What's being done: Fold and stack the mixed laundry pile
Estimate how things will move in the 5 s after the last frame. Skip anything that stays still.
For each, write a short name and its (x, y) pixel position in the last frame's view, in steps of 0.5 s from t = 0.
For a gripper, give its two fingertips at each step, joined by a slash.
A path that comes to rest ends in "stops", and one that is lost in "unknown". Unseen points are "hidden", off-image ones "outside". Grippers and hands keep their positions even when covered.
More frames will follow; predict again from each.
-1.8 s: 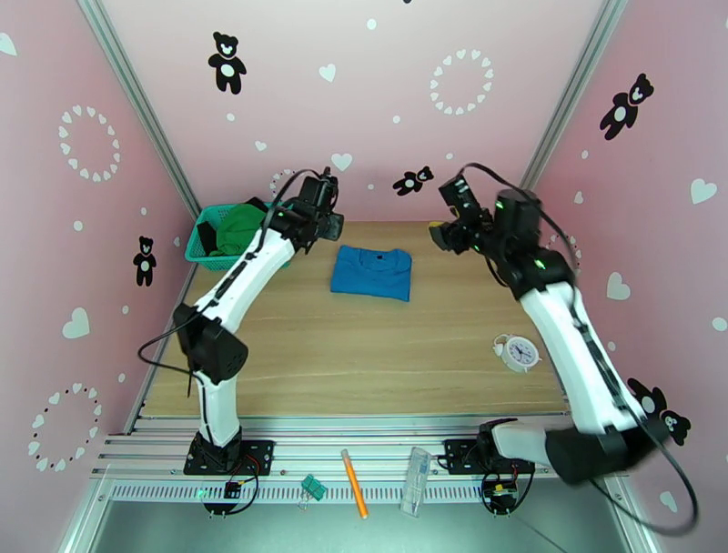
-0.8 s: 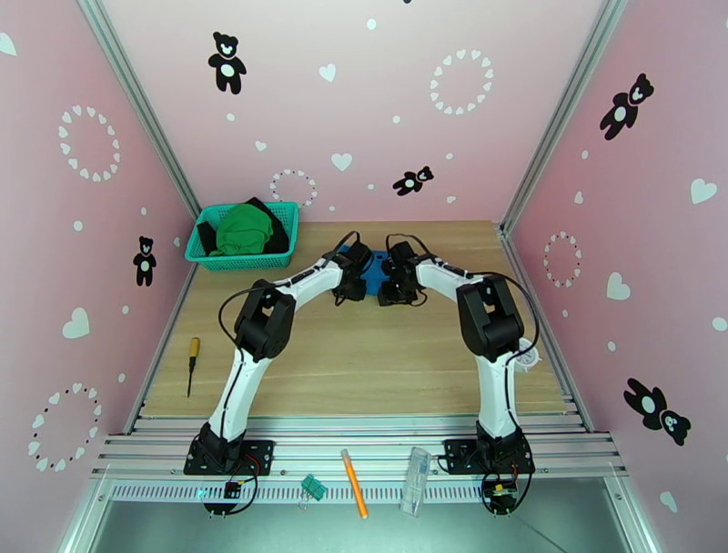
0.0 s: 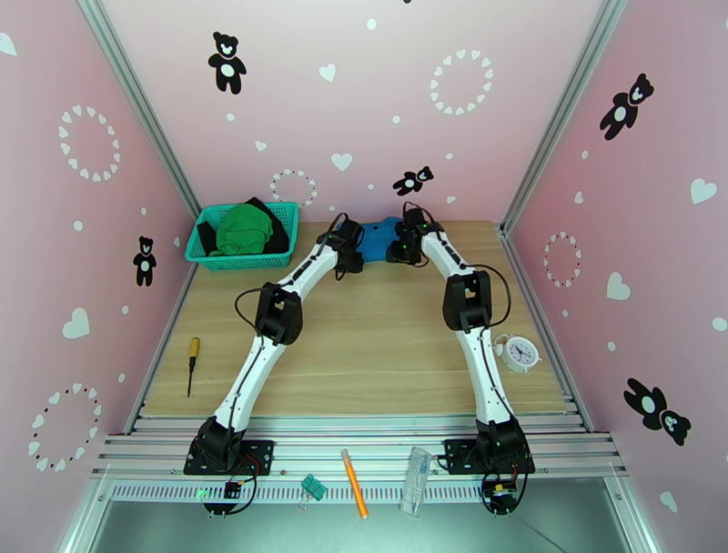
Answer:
green tank top: (242, 231) (242, 231) (242, 231) (242, 231) (242, 231) (242, 231) (267, 240) (307, 256) (338, 280) (327, 301) (326, 297)
left gripper: (357, 264)/(353, 264) (351, 263)/(341, 263) (351, 264)/(345, 255) (303, 252)/(290, 246) (268, 239)/(247, 238) (255, 238)/(243, 238) (267, 238)/(262, 237) (298, 234)/(294, 231) (333, 257)/(329, 255) (328, 277)/(324, 274) (323, 279)/(318, 277)
right gripper: (390, 257)/(395, 257) (394, 269)/(403, 269) (407, 282)/(411, 273) (421, 296)/(424, 283) (425, 304)/(429, 291) (423, 307)/(427, 294) (425, 317)/(430, 305) (431, 332)/(436, 319) (429, 343)/(433, 329) (374, 347)/(378, 333) (339, 342)/(341, 327)

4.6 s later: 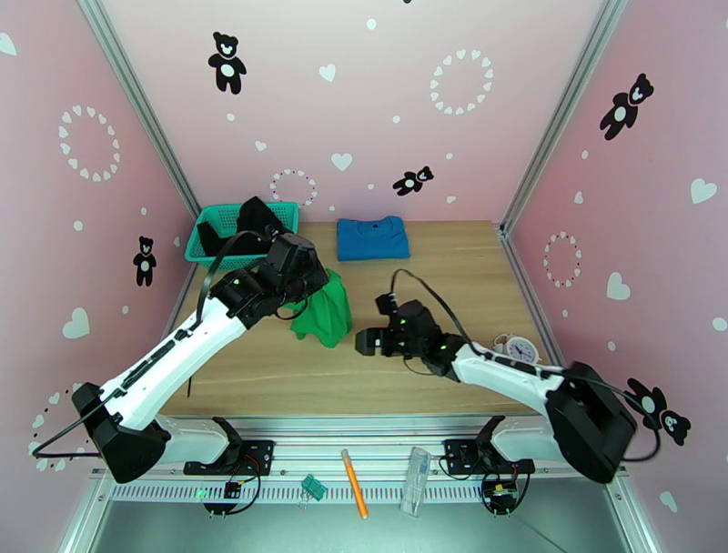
green tank top: (321, 306) (328, 294) (326, 291) (316, 291) (315, 300) (338, 324) (362, 331) stops
left gripper: (324, 281)/(320, 279) (322, 279)/(317, 276) (321, 280)/(316, 278) (301, 284)/(296, 282) (298, 294)/(289, 292) (332, 317)/(315, 316) (351, 326)/(332, 325) (328, 342)/(308, 342) (304, 354)/(286, 355) stops
right gripper: (356, 348)/(359, 333) (332, 339)/(334, 324) (328, 322)/(330, 316) (343, 301)/(346, 296) (362, 292)/(365, 287) (398, 308)/(400, 304) (423, 324)/(427, 320) (387, 354)/(396, 348) (371, 368)/(383, 361) (414, 336)/(426, 331) (414, 318)/(425, 316)

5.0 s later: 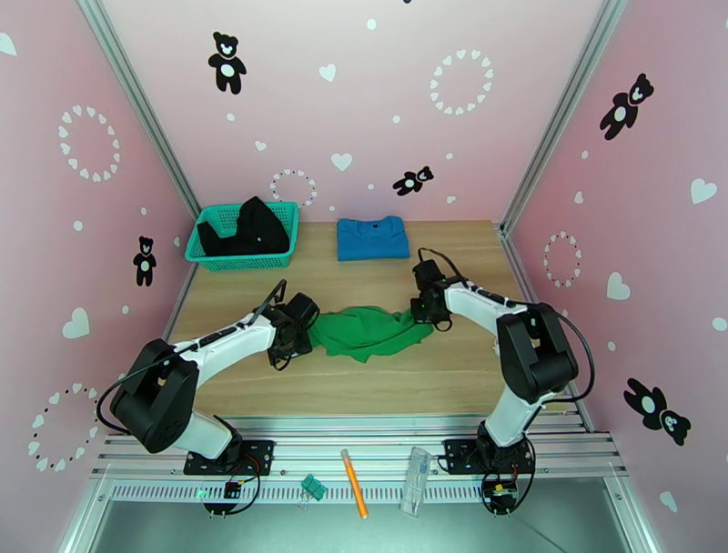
green tank top: (364, 331) (363, 326) (363, 322) (363, 322) (364, 322) (377, 323) (378, 324) (378, 324) (378, 324) (378, 324) (382, 296)
left gripper: (306, 352)/(289, 354) (305, 350)/(292, 353) (305, 349)/(294, 351) (303, 346)/(289, 348) (301, 344)/(286, 346) (302, 353)/(287, 354) (307, 362)/(292, 365) (309, 360)/(296, 363) (308, 356)/(301, 358) (306, 352)/(302, 353) (294, 284)/(290, 286)
right gripper: (414, 319)/(425, 316) (412, 310)/(419, 307) (411, 304)/(414, 301) (411, 317)/(414, 313) (415, 321)/(419, 317) (440, 319)/(443, 315) (440, 322)/(444, 319) (439, 323)/(443, 320) (439, 324)/(442, 321) (439, 324)/(442, 321) (472, 276)/(475, 272)

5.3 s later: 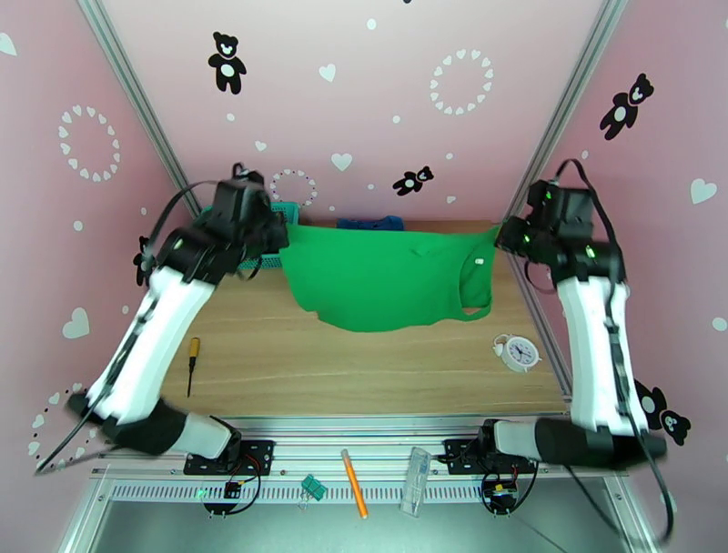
green tank top: (384, 275) (377, 282) (368, 289) (364, 299) (363, 312) (364, 322) (364, 323) stops
left gripper: (284, 233)/(281, 236) (289, 263)/(286, 265) (295, 295)/(291, 297) (290, 321)/(287, 324) (281, 345)/(277, 348) (281, 360)/(276, 362) (282, 360)/(278, 362) (283, 360)/(280, 363) (284, 367)/(281, 370) (290, 380)/(286, 383) (292, 380)/(285, 385)
right gripper: (497, 240)/(499, 236) (478, 261)/(480, 256) (457, 283)/(459, 278) (448, 310)/(450, 305) (445, 341)/(448, 336) (435, 362)/(439, 353) (403, 376)/(411, 369) (371, 390)/(382, 385) (375, 393)/(387, 387) (383, 393)/(394, 387) (383, 394)/(395, 388)

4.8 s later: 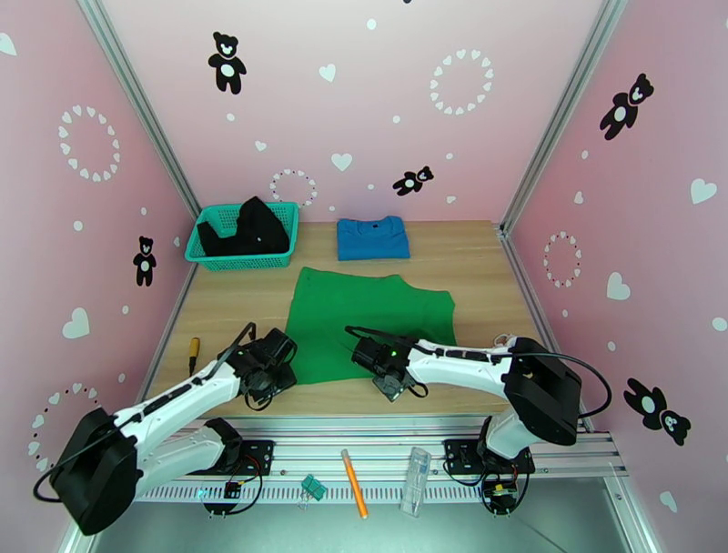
left gripper: (292, 381)/(287, 385) (293, 379)/(283, 385) (293, 380)/(282, 386) (290, 379)/(286, 381) (290, 350)/(286, 353) (293, 335)/(288, 337) (291, 330)/(284, 332) (292, 335)/(279, 339) (296, 345)/(282, 349) (301, 335)/(287, 339) (301, 307)/(287, 311)
right gripper: (383, 394)/(395, 388) (384, 394)/(395, 388) (384, 395)/(395, 389) (388, 394)/(392, 390) (388, 377)/(392, 374) (384, 363)/(389, 361) (388, 352)/(392, 349) (388, 350)/(392, 348) (388, 350)/(392, 348) (389, 352)/(397, 349) (388, 334)/(399, 331)

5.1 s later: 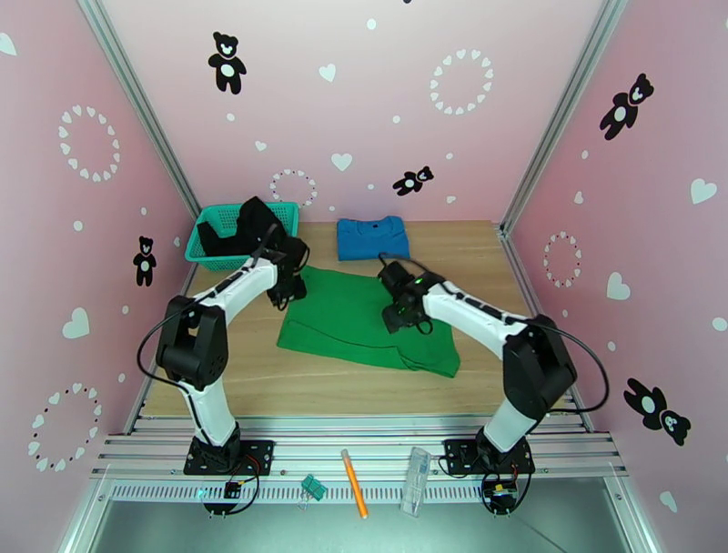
green tank top: (366, 320) (366, 320) (367, 319) (376, 317) (384, 316) (384, 316) stops
left gripper: (300, 299)/(287, 303) (297, 291)/(284, 294) (283, 309)/(274, 314) (301, 293)/(290, 296) (323, 268)/(310, 269) (324, 270)/(313, 271) (318, 270)/(314, 271) (318, 270)/(314, 271) (318, 270)/(314, 271) (316, 269)/(312, 270) (313, 263)/(308, 264)
right gripper: (388, 328)/(399, 325) (405, 312)/(419, 311) (434, 309)/(440, 307) (438, 306)/(446, 305) (439, 308)/(452, 307) (428, 296)/(441, 296) (409, 271)/(421, 271) (397, 267)/(408, 267) (404, 271)/(408, 271) stops

